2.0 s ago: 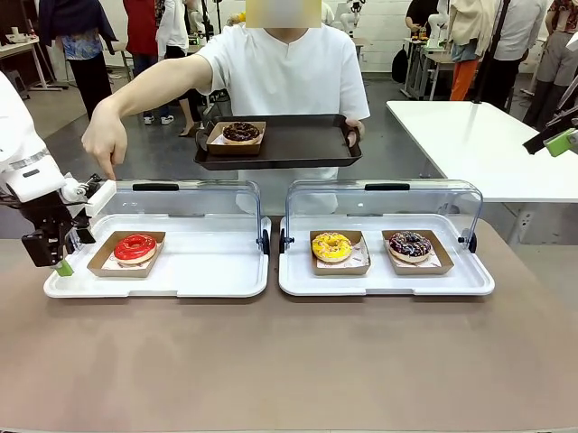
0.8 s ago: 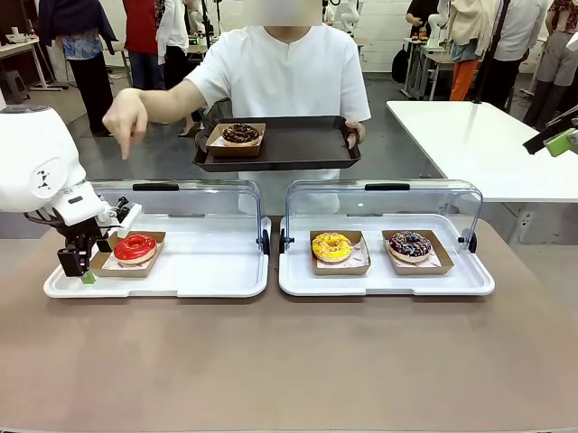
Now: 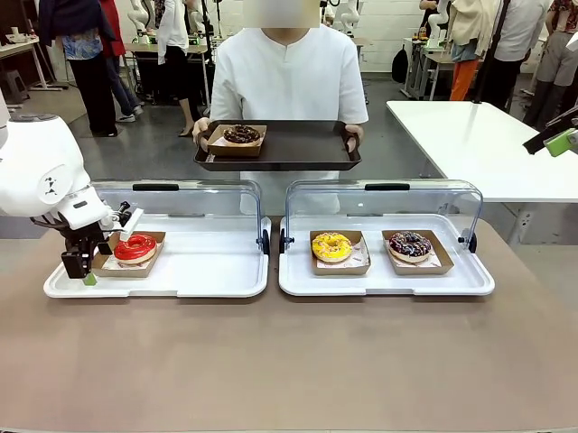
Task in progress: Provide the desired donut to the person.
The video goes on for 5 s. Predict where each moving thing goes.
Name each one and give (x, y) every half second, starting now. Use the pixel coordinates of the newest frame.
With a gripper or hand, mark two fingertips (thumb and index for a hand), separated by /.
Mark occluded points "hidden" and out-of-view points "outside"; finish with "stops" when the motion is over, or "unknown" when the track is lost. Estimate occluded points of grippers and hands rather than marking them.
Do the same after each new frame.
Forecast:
red glazed donut in paper box: (129, 253) (129, 253) (131, 252) (131, 250) (121, 249) (78, 233) (45, 199) (63, 168) (80, 164) stops
black serving tray: (277, 144) (279, 145) (279, 145) (279, 145) (277, 144) (275, 144) (273, 143) (272, 143) (270, 144) (266, 149) (262, 159)
chocolate donut in paper box: (238, 140) (239, 140) (239, 140) (239, 139) (238, 139) (236, 138) (234, 138) (233, 137) (228, 138) (221, 143) (215, 154)
hand on the left: (207, 124)/(203, 144) (209, 126)/(205, 146) (210, 127)/(205, 146) (210, 127)/(204, 146) (209, 126)/(204, 145) (208, 125)/(202, 145) (207, 125)/(201, 144) (206, 125)/(199, 144) (201, 126)/(194, 146) (192, 131)/(183, 152) (186, 139)/(175, 161)
hand on the right: (348, 127)/(350, 149) (348, 127)/(352, 149) (349, 127)/(352, 149) (348, 127)/(352, 148) (347, 126)/(351, 148) (345, 125)/(349, 148) (344, 124)/(348, 147) (344, 124)/(347, 146) (344, 124)/(348, 147) (347, 126)/(351, 152) (351, 136)/(352, 162)
robot's left gripper: (91, 283)/(107, 255) (95, 278)/(104, 264) (95, 278)/(102, 265) (98, 271)/(99, 271) (94, 267)/(94, 266) (15, 258)/(15, 257) outside (25, 179)/(25, 178) (33, 176)/(33, 175) stops

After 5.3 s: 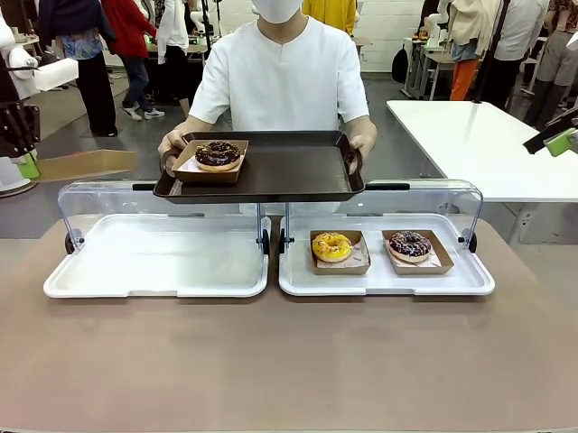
red glazed donut in paper box: (83, 165) (82, 164) (90, 128) (108, 111) (142, 114) (183, 117) (220, 120) (250, 122) (249, 122) (264, 124) (281, 131)
robot's left gripper: (34, 176)/(34, 176) (34, 175)/(34, 175) (34, 135)/(35, 134) (54, 118)/(54, 118) (85, 127)/(86, 127) (129, 130)/(130, 129) (179, 128)/(179, 127) (207, 129)/(208, 129) (207, 130)/(208, 130) (215, 132)/(215, 132) (255, 139)/(255, 139)

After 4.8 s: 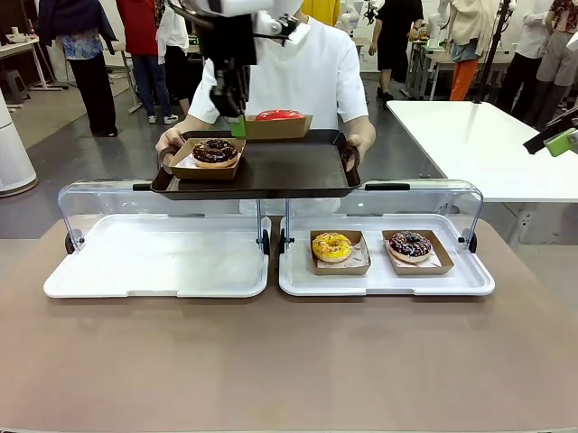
red glazed donut in paper box: (274, 125) (291, 138) (298, 145) (300, 149) (299, 151) (298, 154) (298, 153) (301, 154) (301, 149) (331, 134) (360, 122)
black serving tray: (256, 164) (256, 164) (255, 163) (255, 162) (255, 163) (256, 163) (256, 162) (258, 164) (259, 158) (295, 145) (331, 133)
chocolate donut in paper box: (210, 158) (210, 158) (209, 157) (209, 155) (209, 156) (210, 157) (210, 156) (210, 157) (213, 152) (254, 141) (297, 131)
hand on the left: (181, 143)/(168, 163) (181, 142)/(168, 163) (180, 141)/(168, 162) (180, 141)/(166, 162) (180, 141)/(167, 162) (181, 142)/(168, 162) (180, 142)/(167, 162) (180, 143)/(167, 163) (184, 137)/(172, 158) (219, 132)/(217, 151) (259, 127)/(264, 145)
hand on the right: (350, 140)/(350, 167) (350, 140)/(349, 167) (349, 139)/(348, 166) (348, 138)/(347, 165) (348, 138)/(347, 165) (348, 139)/(348, 165) (347, 138)/(348, 164) (350, 140)/(350, 166) (348, 134)/(349, 161) (361, 120)/(367, 139) (374, 108)/(383, 120)
robot's left gripper: (243, 135)/(244, 134) (267, 150)/(267, 149) (275, 157)/(275, 156) (276, 162)/(276, 162) (276, 172)/(277, 153) (279, 163)/(280, 140) (279, 163)/(281, 140) (279, 157)/(282, 135) (205, 117)/(217, 94) (75, 121)/(97, 102) (63, 151)/(82, 137)

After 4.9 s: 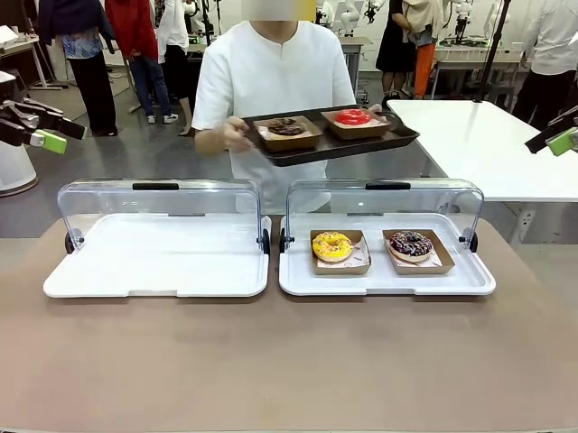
red glazed donut in paper box: (355, 123) (378, 118) (402, 113) (422, 113) (450, 131) (464, 142) (470, 143) (476, 145) stops
black serving tray: (324, 134) (360, 129) (396, 124) (428, 124) (462, 143) (479, 154) (484, 155) (490, 157) stops
chocolate donut in paper box: (287, 132) (337, 129) (387, 125) (426, 126) (470, 147) (486, 161) (493, 162) (499, 164) stops
hand on the left: (247, 127)/(252, 146) (304, 127)/(313, 143) (361, 126)/(375, 139) (407, 129)/(422, 139) (458, 151)/(470, 159) (483, 168)/(488, 176) (491, 169)/(496, 176) (499, 170)/(504, 176) stops
hand on the right: (371, 109)/(382, 121) (384, 105)/(387, 115) (396, 101)/(391, 109) (405, 101)/(397, 108) (431, 122)/(421, 128) (443, 129)/(433, 134) (449, 131)/(437, 136) (454, 133)/(441, 138) stops
robot's left gripper: (65, 148)/(85, 134) (50, 156)/(70, 138) stops

